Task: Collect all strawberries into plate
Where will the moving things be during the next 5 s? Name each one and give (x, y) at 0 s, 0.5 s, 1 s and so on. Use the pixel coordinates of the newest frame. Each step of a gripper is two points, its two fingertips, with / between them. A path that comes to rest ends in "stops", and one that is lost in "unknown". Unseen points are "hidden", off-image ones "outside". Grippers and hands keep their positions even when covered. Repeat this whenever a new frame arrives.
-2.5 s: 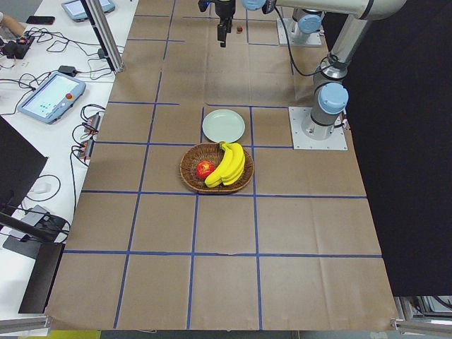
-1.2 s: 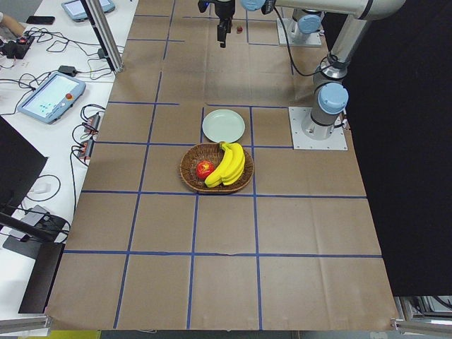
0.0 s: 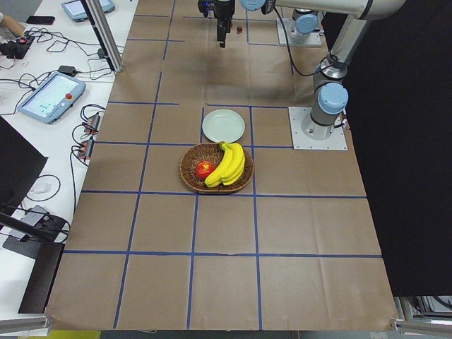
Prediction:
small red strawberry: hidden hidden hidden hidden (209, 32) (205, 46) (202, 63) (202, 69) stops
robot's left gripper: (223, 48)/(228, 34) (223, 48)/(228, 34) (223, 48)/(228, 34) (223, 48)/(228, 35) (223, 48)/(228, 34) (223, 48)/(228, 34) (223, 48)/(228, 34) (223, 48)/(227, 35) (223, 48)/(228, 35) (222, 49)/(226, 36) (217, 65)/(221, 51)
robot's right gripper: (221, 39)/(223, 30) (221, 40)/(223, 31) (220, 39)/(221, 34) (216, 35)/(217, 32) (208, 27)/(208, 24) (205, 49)/(206, 46) (201, 70)/(202, 66) (203, 74)/(204, 68) (204, 63)/(206, 52) (205, 31)/(207, 21) (221, 19)/(222, 9)

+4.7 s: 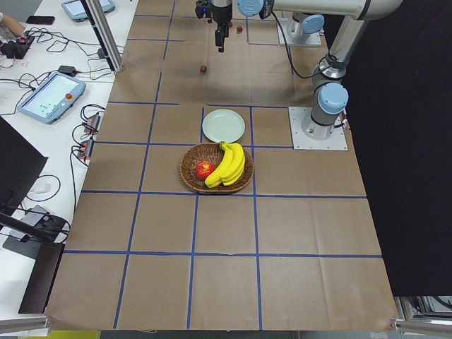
small red strawberry: (203, 69) (203, 69) (203, 69) (203, 69) (203, 69) hidden hidden (200, 72) (207, 85) (219, 108) (231, 130)
small red strawberry: (239, 29) hidden hidden hidden hidden hidden hidden hidden hidden hidden (203, 48)
robot's left gripper: (222, 53)/(226, 39) (211, 70)/(215, 57) (202, 71)/(206, 58) (199, 73)/(204, 61) (201, 75)/(205, 62) (202, 75)/(206, 63) (203, 74)/(205, 67) (200, 71)/(202, 67) (208, 88)/(211, 84) (225, 122)/(227, 118) (225, 133)/(229, 124)
robot's right gripper: (210, 24)/(212, 14) (227, 20)/(228, 10) (239, 30)/(239, 21) (242, 33)/(242, 25) (240, 32)/(240, 25) (238, 32)/(238, 27) (239, 32)/(239, 29) (236, 29)/(236, 26) (225, 17)/(225, 15) (210, 20)/(210, 17) (202, 53)/(203, 49)

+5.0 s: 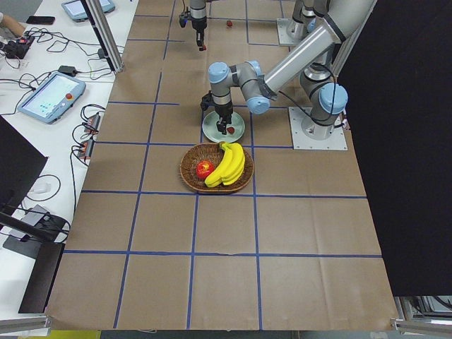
small red strawberry: (203, 48) hidden hidden hidden hidden hidden (206, 72) (205, 72) (205, 73) (206, 78) (215, 109)
small red strawberry: (230, 23) (230, 23) (230, 23) (230, 23) (230, 23) (230, 23) (230, 23) hidden hidden hidden (209, 21)
robot's left gripper: (226, 133)/(230, 125) (221, 131)/(227, 118) (219, 121)/(223, 108) (217, 107)/(220, 94) (214, 92)/(215, 78) (204, 76)/(206, 63) (203, 75)/(205, 63) (203, 77)/(205, 66) (204, 74)/(204, 70) (203, 80)/(205, 76) (213, 116)/(216, 112)
robot's right gripper: (202, 50)/(203, 47) (204, 72)/(205, 68) (204, 73)/(205, 67) (202, 51)/(205, 41) (208, 18)/(209, 9) (221, 12)/(221, 4) (229, 24)/(228, 16) (230, 28)/(230, 20) (230, 26)/(230, 24) (224, 20)/(224, 17) (213, 13)/(213, 11)

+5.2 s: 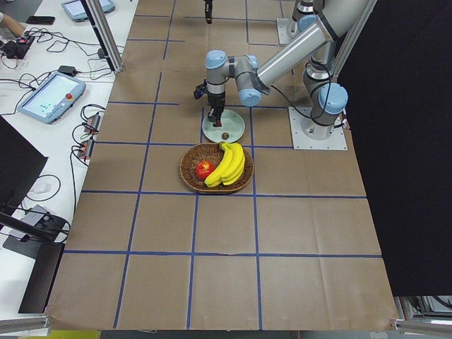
small red strawberry: (219, 124) (218, 128) (218, 133) stops
small red strawberry: (209, 21) (207, 44) (205, 67) hidden hidden hidden hidden hidden hidden (204, 80) (214, 100)
robot's left gripper: (216, 126)/(219, 122) (215, 129)/(221, 119) (214, 123)/(220, 112) (213, 116)/(217, 102) (212, 98)/(216, 84) (206, 82)/(208, 69) (205, 79)/(208, 66) (203, 77)/(206, 66) (203, 75)/(204, 70) (201, 76)/(202, 72) (213, 104)/(216, 100)
robot's right gripper: (210, 25)/(210, 21) (206, 59)/(207, 55) (205, 74)/(207, 70) (201, 66)/(204, 58) (203, 22)/(206, 12) outside outside stops

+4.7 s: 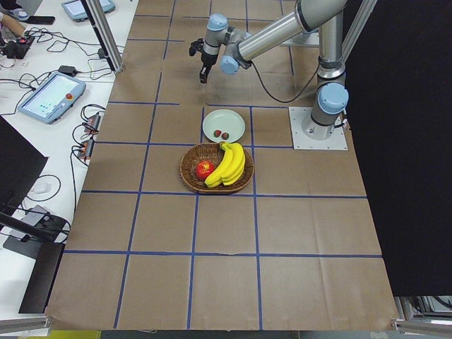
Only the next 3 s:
small red strawberry: (204, 80) (219, 112) (224, 120) (227, 124) stops
robot's left gripper: (204, 85)/(206, 81) (219, 115)/(221, 111) (223, 124)/(227, 118) (224, 113)/(229, 101) (227, 82)/(231, 68) (232, 58)/(234, 45) (231, 57)/(234, 44)

